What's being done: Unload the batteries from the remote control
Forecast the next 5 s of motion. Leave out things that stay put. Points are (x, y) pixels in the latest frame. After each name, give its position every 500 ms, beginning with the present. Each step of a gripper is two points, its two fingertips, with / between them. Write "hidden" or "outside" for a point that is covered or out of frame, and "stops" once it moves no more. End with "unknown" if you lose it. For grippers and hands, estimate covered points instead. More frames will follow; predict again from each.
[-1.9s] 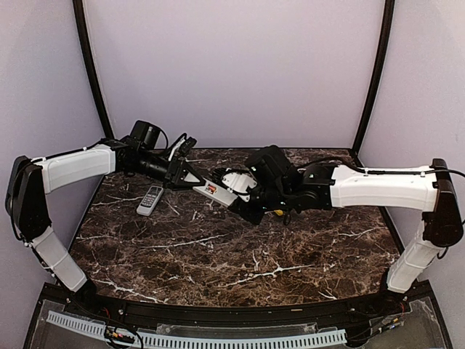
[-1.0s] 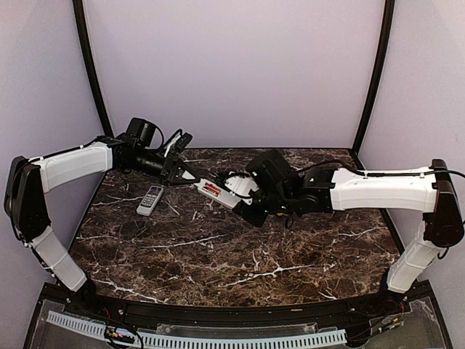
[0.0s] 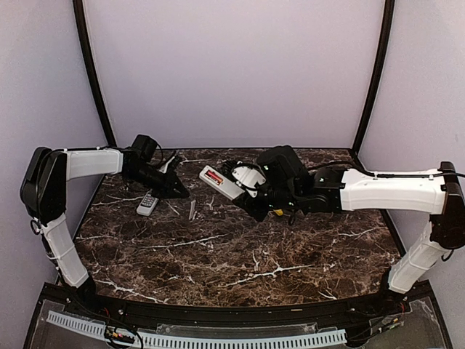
white remote control: (222, 183) (222, 184) (221, 181) (211, 164) (208, 164) (207, 163) (205, 160) (190, 153) (190, 167) (190, 172) (190, 173)
white battery cover: (193, 210) (209, 230) stops
red and gold battery: (213, 177) (213, 178) (212, 175) (204, 155) (201, 154) (201, 153) (198, 150) (184, 139) (190, 152) (190, 156) (190, 157)
robot's left gripper: (187, 196)/(189, 195) (182, 203)/(189, 201) (170, 166)/(182, 164) (186, 168)/(195, 159) (203, 174)/(211, 162) (210, 170)/(213, 165) (210, 168)/(213, 165) (188, 152)/(190, 149) (190, 169)/(192, 168) (190, 173)/(192, 172) (189, 174)/(191, 173)
robot's right gripper: (235, 201)/(241, 192) (235, 202)/(241, 193) (235, 203)/(242, 194) (215, 184)/(225, 179) (210, 185)/(221, 180) (210, 184)/(220, 179) (205, 189)/(225, 179) (231, 181)/(251, 171) (271, 185)/(285, 182) (274, 203)/(282, 199) (272, 211)/(280, 207)

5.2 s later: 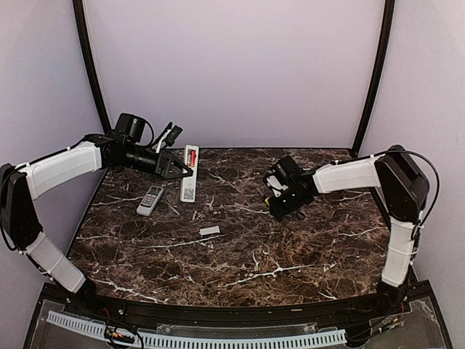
white remote control: (190, 174) (189, 175) (191, 179) (202, 197) (206, 202) (210, 206) (210, 207) (211, 208) (212, 207) (213, 206) (214, 210)
yellow-handled screwdriver: (270, 204) (270, 203) (268, 200) (262, 181) (250, 206) (238, 225) stops
red and gold battery: (190, 158) (189, 159) (192, 163) (206, 182) (210, 187) (215, 192) stops
robot's left gripper: (189, 174)/(191, 173) (189, 174)/(191, 173) (188, 177)/(190, 176) (202, 197)/(204, 198) (209, 206)/(211, 208) (210, 207)/(212, 209) (211, 207)/(213, 210) (212, 208)/(214, 211) (211, 209)/(213, 211) (213, 207)/(216, 208) (214, 214)/(217, 214)
robot's right gripper: (271, 212)/(279, 209) (273, 212)/(277, 210) (275, 208)/(277, 207) (271, 194)/(274, 192) (255, 231)/(257, 229) (248, 238)/(251, 237) (246, 236)/(249, 235) (246, 234)/(249, 233) (245, 234)/(248, 232) (244, 231)/(247, 230) (243, 238)/(247, 236)

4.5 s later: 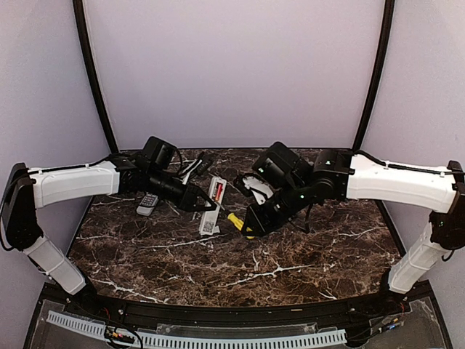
white remote control: (213, 206) (214, 209) (216, 213) (215, 218) (209, 227) (209, 242) (215, 251) stops
yellow-handled screwdriver: (234, 219) (235, 222) (237, 225) (237, 216) (239, 209) (242, 205) (245, 204) (249, 202) (249, 209) (245, 211) (240, 208)
red and gold battery: (217, 190) (216, 194) (216, 197) (215, 203) (210, 212) (214, 228) (224, 241) (229, 246) stops
robot's left gripper: (213, 207)/(215, 208) (214, 215)/(217, 214) (216, 215)/(218, 214) (215, 216)/(218, 214) (209, 227)/(212, 225) (210, 243)/(212, 243) (215, 251)/(218, 252) (216, 250)/(223, 253) (197, 199)/(211, 209) (203, 184)/(212, 186) (212, 193)/(214, 190)
robot's right gripper: (244, 231)/(247, 230) (243, 238)/(247, 236) (245, 235)/(248, 234) (245, 232)/(249, 231) (244, 221)/(248, 219) (250, 217)/(253, 216) (254, 216)/(257, 215) (255, 216)/(259, 214) (260, 214)/(263, 213) (255, 230)/(258, 226) (252, 218)/(254, 215)

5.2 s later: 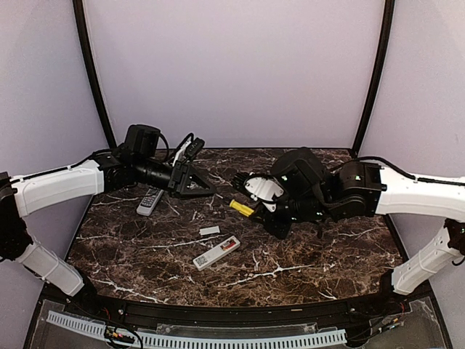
yellow-handled screwdriver: (238, 207) (236, 204) (230, 192) (225, 178) (227, 177) (238, 172) (255, 167) (259, 169) (260, 169) (262, 172) (264, 190)
robot's left gripper: (213, 193)/(215, 190) (215, 193)/(215, 192) (202, 182)/(202, 182) (197, 176)/(197, 176) (197, 177)/(197, 177) (194, 201)/(200, 200) (194, 251)/(212, 262) (192, 254)/(211, 268) (186, 253)/(204, 267) (179, 244)/(196, 254) (177, 226)/(193, 231)
robot's right gripper: (251, 217)/(253, 213) (248, 220)/(255, 207) (243, 188)/(262, 183) (232, 177)/(239, 179) (231, 178)/(233, 179) (248, 170)/(250, 170) (259, 167)/(261, 167) (263, 169)/(266, 169) (264, 168)/(266, 168) (265, 170)/(268, 170) (269, 187)/(271, 186)

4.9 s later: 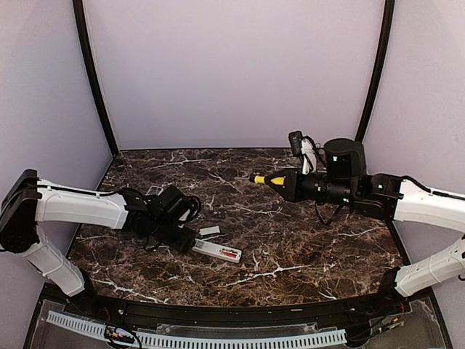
yellow-handled screwdriver: (264, 180) (264, 218) (261, 247) (260, 247) (258, 245) (257, 243) (256, 244) (256, 245) (257, 244) (257, 240) (256, 235)
robot's left gripper: (177, 235)/(194, 243) (188, 231)/(200, 231) (190, 241)/(200, 242) (190, 242)/(200, 243) (191, 243)/(199, 244) stops
robot's right gripper: (267, 179)/(270, 179) (265, 221)/(268, 221) (263, 245)/(266, 245) (261, 246)/(264, 246) (260, 241)/(263, 241) (258, 240)/(262, 240) (257, 242)/(261, 242) (257, 242)/(261, 243) (258, 241)/(261, 241) stops

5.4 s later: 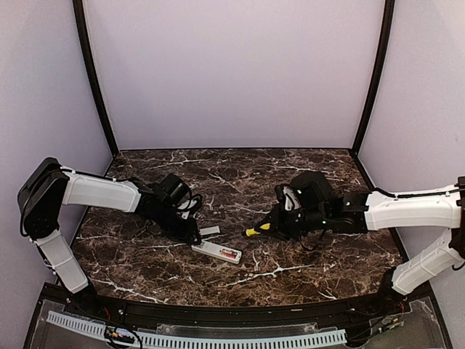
yellow-handled screwdriver: (256, 230) (264, 238) (262, 244) (260, 244) (259, 245) (258, 245) (254, 238) (248, 229) (253, 228) (255, 230) (257, 233)
red and gold battery: (229, 252) (229, 252) (229, 252) (229, 252) (229, 252) (229, 252) (237, 263) (254, 277) (270, 276) stops
robot's left gripper: (195, 243)/(201, 244) (195, 242)/(201, 243) (195, 242)/(201, 243) (195, 242)/(201, 243) (195, 242)/(201, 243) (195, 242)/(201, 243) (195, 242)/(201, 243) (196, 242)/(202, 243) (196, 242)/(202, 243) (204, 234)/(211, 235) (199, 225)/(216, 226)
robot's right gripper: (257, 228)/(259, 229) (265, 238)/(268, 239) (262, 242)/(265, 242) (261, 242)/(264, 243) (259, 243)/(262, 244) (258, 242)/(261, 243) (257, 239)/(260, 240) (247, 227)/(250, 229) (254, 227)/(257, 227) (257, 228)/(260, 228) (257, 232)/(259, 232)

